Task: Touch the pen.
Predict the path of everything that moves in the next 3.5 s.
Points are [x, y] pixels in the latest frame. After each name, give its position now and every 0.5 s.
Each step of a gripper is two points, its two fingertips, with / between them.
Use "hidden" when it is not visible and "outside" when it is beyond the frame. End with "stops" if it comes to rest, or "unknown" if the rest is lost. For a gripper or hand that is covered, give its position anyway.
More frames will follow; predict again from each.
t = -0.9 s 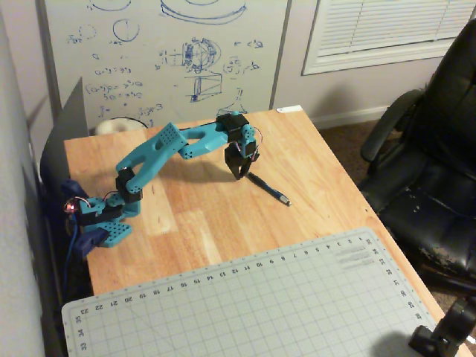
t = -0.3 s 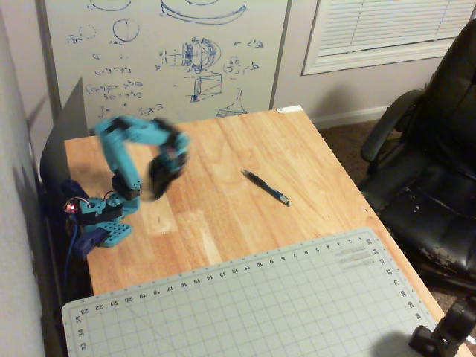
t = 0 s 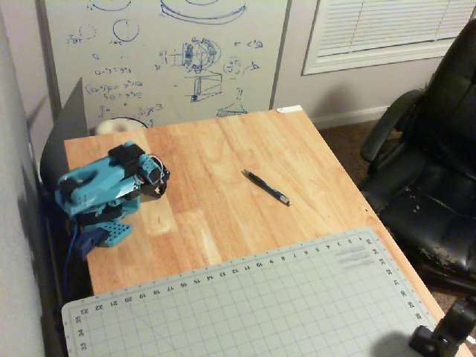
robot gripper: [152, 194]/[158, 196] [161, 191]/[164, 191] [178, 167]/[181, 166] [216, 171]/[219, 170] [254, 176]/[257, 175] [256, 178]/[260, 178] stops

